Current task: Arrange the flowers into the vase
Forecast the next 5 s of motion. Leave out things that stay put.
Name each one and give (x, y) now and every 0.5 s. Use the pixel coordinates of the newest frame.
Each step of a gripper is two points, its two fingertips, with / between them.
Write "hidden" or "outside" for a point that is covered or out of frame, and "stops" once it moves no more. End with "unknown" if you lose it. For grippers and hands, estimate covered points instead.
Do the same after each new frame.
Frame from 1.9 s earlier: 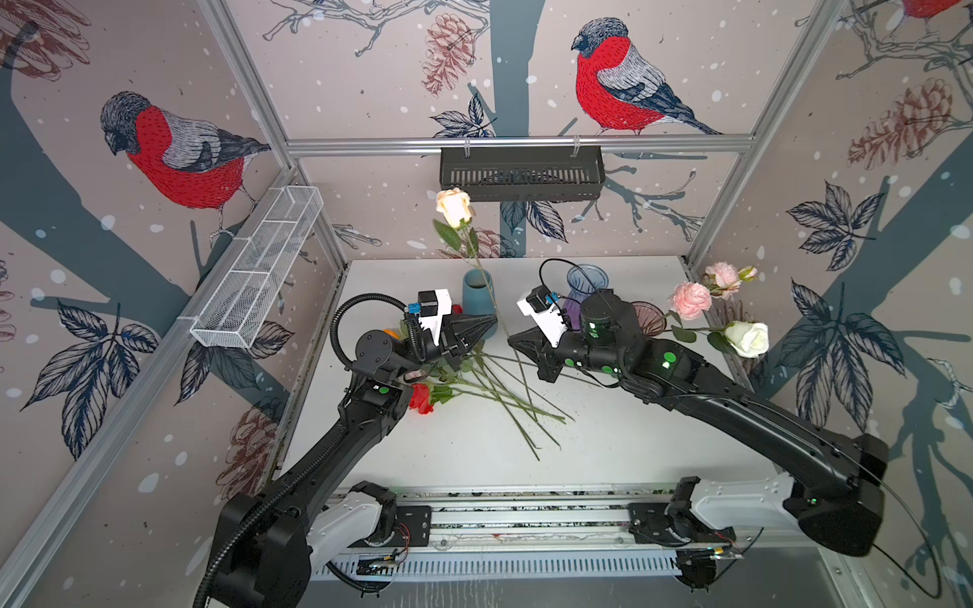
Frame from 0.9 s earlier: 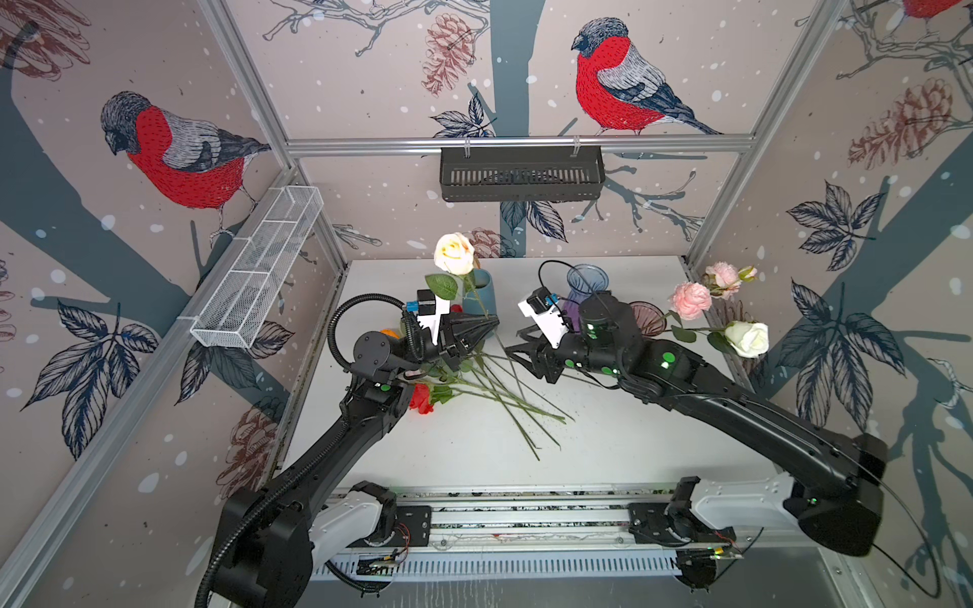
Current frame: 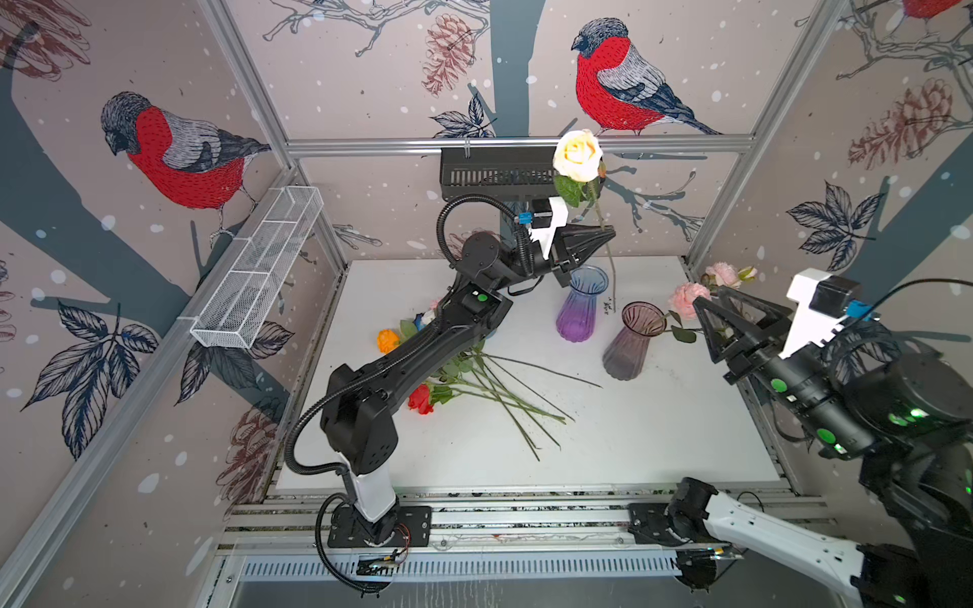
cream peach rose: (581, 182) (643, 206) (677, 231) (650, 276) hidden hidden hidden hidden (645, 302) stops
robot's left gripper: (613, 229)/(614, 232) (661, 244)/(662, 247) (674, 268)/(675, 270) (647, 271)/(661, 307) (617, 286)/(632, 329) (541, 280)/(565, 320) (430, 277)/(479, 296) (406, 278)/(456, 288) (416, 276)/(463, 288) (428, 275)/(472, 288) (443, 277)/(481, 294)
robot's right gripper: (693, 299)/(715, 289) (699, 304)/(723, 294) (700, 309)/(725, 298) (698, 312)/(723, 301) (679, 310)/(704, 299) (615, 298)/(636, 283) (513, 341)/(522, 332) (508, 391)/(513, 387) (500, 391)/(503, 389) (501, 373)/(502, 373) (505, 351)/(506, 350)

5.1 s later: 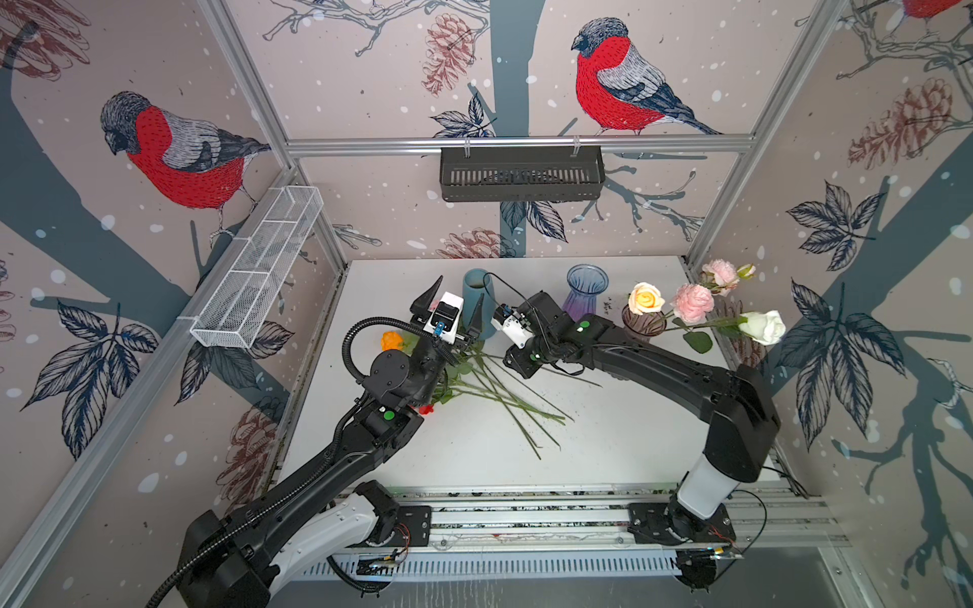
yellow-orange rose: (453, 363) (453, 363) (456, 343) (461, 257) (452, 260) (432, 255) (426, 293) (490, 256) (555, 219) (610, 197) (638, 196)
robot's left gripper: (443, 277)/(482, 294) (446, 276)/(485, 294) (446, 276)/(485, 294) (451, 279)/(490, 300) (482, 278)/(506, 311) (489, 282)/(496, 322) (492, 303)/(492, 304) (505, 281)/(505, 285) (597, 237)/(598, 240) (643, 232)/(644, 234) (646, 246)/(647, 248)
robot's right gripper: (504, 364)/(512, 357) (489, 387)/(496, 380) (492, 376)/(494, 375) (516, 326)/(517, 325) (539, 331)/(541, 329) (525, 327)/(526, 325) (517, 333)/(518, 331) (568, 294)/(590, 274) (686, 281)/(713, 267) (697, 298)/(723, 286) (697, 302)/(723, 291)

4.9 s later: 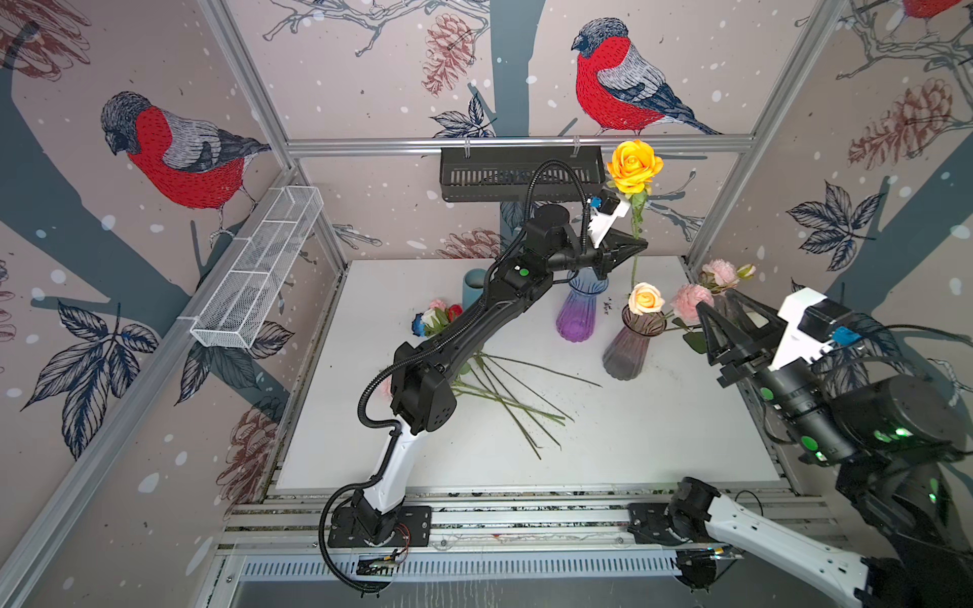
cream peach rose: (645, 302) (637, 297) (639, 299) (642, 301) (643, 302) (643, 302) (643, 302) (643, 302) (643, 302) (643, 301) (640, 277)
yellow-orange rose: (635, 193) (650, 212) (643, 220) (635, 228) (632, 233) (635, 233) (635, 233) (635, 233) (635, 233) (636, 232) (642, 219)
white rose: hidden hidden hidden hidden (736, 327) (736, 327) (736, 327) (736, 327) (736, 327) (735, 325) (729, 303)
robot's left gripper: (647, 242)/(648, 244) (655, 263)/(657, 266) (636, 257)/(656, 282) (548, 259)/(570, 284) (470, 269)/(505, 292) (438, 258)/(477, 274) (444, 258)/(482, 275) stops
robot's right gripper: (697, 302)/(723, 291) (700, 305)/(726, 293) (709, 305)/(735, 294) (676, 291)/(702, 280) (518, 345)/(530, 322) (525, 420)/(545, 406) (597, 375)/(633, 376) (617, 353)/(652, 353) (616, 335)/(654, 336) (622, 322)/(648, 323) (619, 310)/(645, 310)

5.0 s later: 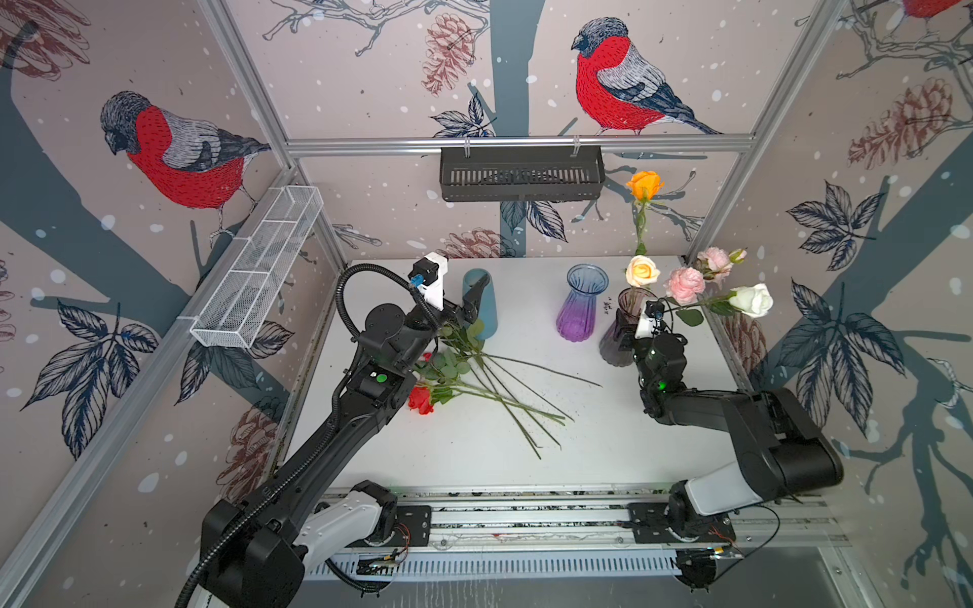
cream peach rose: (640, 278) (635, 258) (640, 230) (639, 214) (637, 209) (693, 210) (689, 218) (681, 226) stops
yellow-orange rose: (642, 220) (645, 207) (660, 191) (662, 183) (654, 182) (672, 184) stops
smoky brown glass vase: (626, 327) (638, 309) (648, 290) (653, 280) (658, 278) (665, 281) stops
pink rose sprig: (693, 284) (699, 266) (706, 245) (708, 232) (712, 227) (725, 237) (731, 243) stops
white rose: (730, 304) (724, 286) (725, 260) (722, 243) (721, 238) (742, 253) stops
robot's right gripper: (619, 311)/(644, 311) (632, 291)/(657, 293) (647, 269)/(672, 271) (646, 259)/(669, 260) (653, 261)/(677, 262) (655, 269)/(687, 272) (651, 271)/(688, 273) (651, 275)/(689, 278) (649, 278)/(689, 282) (631, 282)/(671, 285) (531, 360)/(551, 338)

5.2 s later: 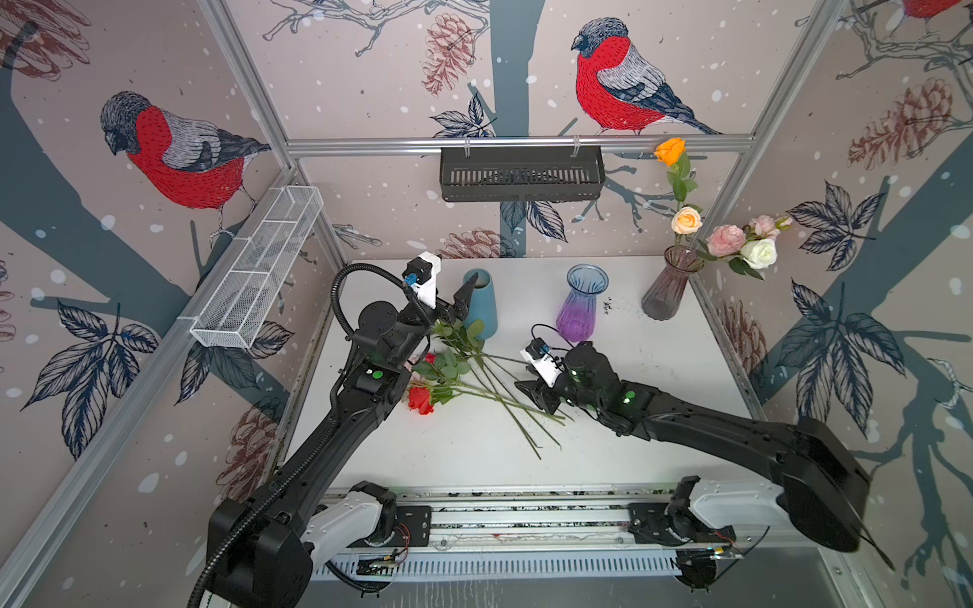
pale pink peony sprig: (448, 372) (448, 372) (448, 372) (450, 364) (462, 324) (460, 290) (445, 273) (429, 257) (432, 254) (445, 225) (494, 183)
robot's left gripper: (442, 256)/(476, 274) (442, 257)/(476, 274) (442, 256)/(476, 274) (442, 256)/(476, 274) (442, 256)/(476, 274) (478, 271)/(501, 304) (496, 283)/(509, 313) (502, 289)/(511, 313) (508, 301)/(509, 305) (518, 279)/(519, 282) (558, 233)/(559, 235)
robot's right gripper: (516, 384)/(528, 369) (500, 379)/(508, 372) (499, 396)/(504, 389) (499, 399)/(500, 397) (504, 367)/(505, 365) (544, 317)/(546, 315) (524, 329)/(525, 326) (508, 318)/(509, 316) (507, 321)/(515, 308) (602, 328)/(631, 318) (638, 346)/(672, 345)

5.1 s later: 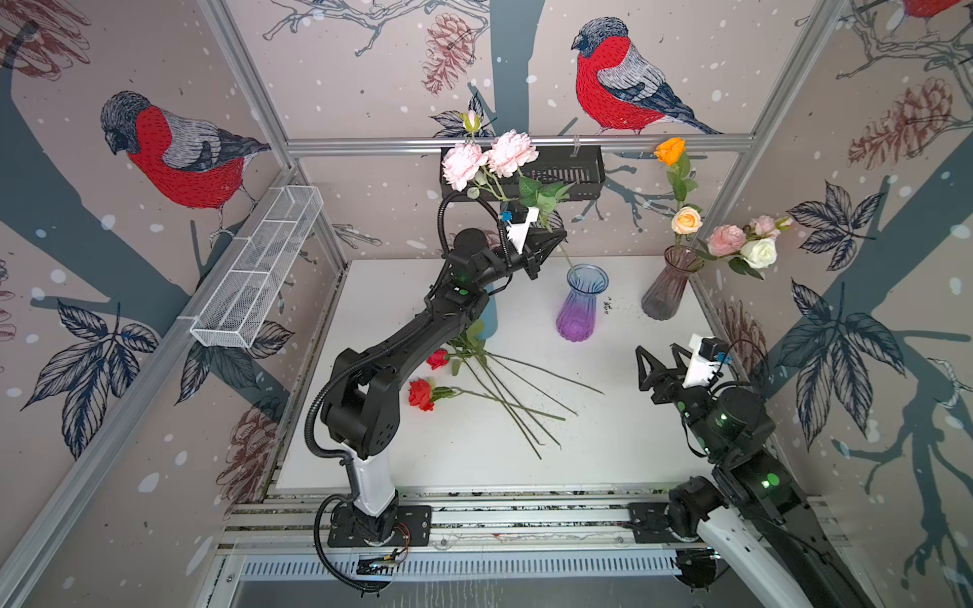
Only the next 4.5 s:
pale pink peony sprig: (505, 175) (547, 178) (547, 235) (541, 243) (539, 238) (539, 237) (536, 244) (531, 254) (521, 263) (506, 278)
blue-purple glass vase: (579, 304) (579, 304) (579, 304) (579, 304) (579, 304) (581, 304) (578, 316) (570, 336) (570, 344) (555, 354)
robot's left gripper: (565, 231)/(566, 232) (587, 237)/(590, 239) (569, 257)/(593, 280) (543, 267)/(568, 296) (516, 279)/(544, 314) (508, 273)/(538, 308) stops
robot's right gripper: (639, 348)/(672, 347) (637, 354)/(671, 351) (633, 356)/(668, 352) (623, 331)/(652, 334) (605, 280)/(624, 293) (602, 278)/(613, 286) (605, 288)/(608, 290) (594, 312)/(597, 314) (592, 321)/(595, 323) (575, 331)/(579, 333)

